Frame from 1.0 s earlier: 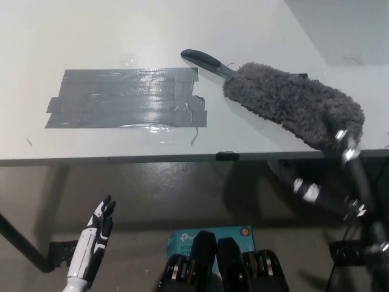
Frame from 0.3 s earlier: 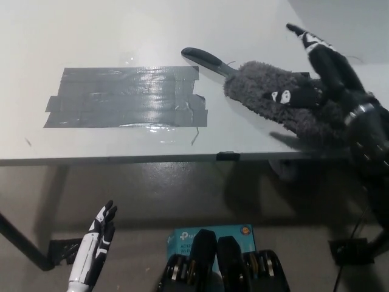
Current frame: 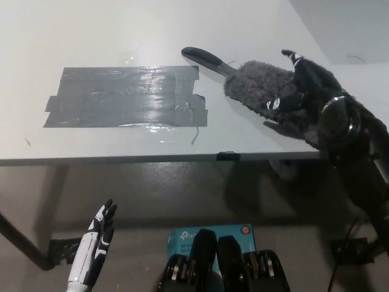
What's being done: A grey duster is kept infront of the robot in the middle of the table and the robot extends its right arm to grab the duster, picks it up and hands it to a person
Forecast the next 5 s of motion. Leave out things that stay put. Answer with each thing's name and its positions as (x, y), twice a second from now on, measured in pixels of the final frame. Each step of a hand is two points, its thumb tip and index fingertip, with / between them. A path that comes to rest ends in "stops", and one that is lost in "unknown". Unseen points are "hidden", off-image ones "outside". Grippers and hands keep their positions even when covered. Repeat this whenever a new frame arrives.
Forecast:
grey fluffy duster: (283, 99) (283, 99) (283, 99) (283, 99) (285, 99) (275, 98) (276, 102) (278, 111) (266, 134) (254, 140) (252, 128)
left robot hand: (111, 226)/(111, 200) (110, 227)/(110, 198) (109, 225)/(109, 196) (108, 221)/(108, 192) (109, 217)/(108, 187) (109, 213)/(108, 184) stops
right robot hand: (263, 106)/(282, 52) (270, 110)/(287, 60) (269, 123)/(290, 78) (278, 120)/(291, 90) (281, 119)/(286, 97) (276, 111)/(274, 97) (274, 113)/(268, 104) (272, 121)/(264, 115) (262, 143)/(252, 136) (251, 146)/(242, 137) (249, 132)/(238, 126)

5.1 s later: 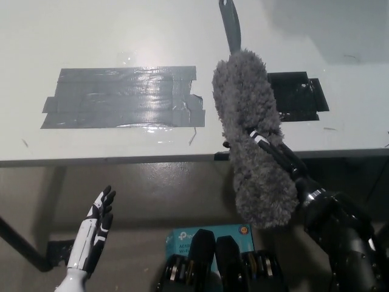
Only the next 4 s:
grey fluffy duster: (252, 126) (248, 119) (246, 116) (230, 58) hidden hidden hidden hidden hidden
left robot hand: (110, 213)/(109, 186) (111, 209)/(111, 181) (112, 205)/(111, 176) (112, 205)/(111, 176) (113, 205)/(111, 175) (113, 206)/(112, 177) (113, 210)/(112, 181) (112, 214)/(112, 186) (112, 214)/(111, 185)
right robot hand: (249, 130)/(238, 124) (247, 120)/(235, 114) (246, 113)/(233, 108) (274, 116)/(225, 104) (280, 141)/(243, 123) (296, 188)/(272, 160) (284, 205)/(279, 167) (269, 216)/(281, 165) (269, 218)/(281, 166)
person's hand: outside (244, 5)/(217, 18) (241, 30)/(221, 37) outside outside outside outside outside outside

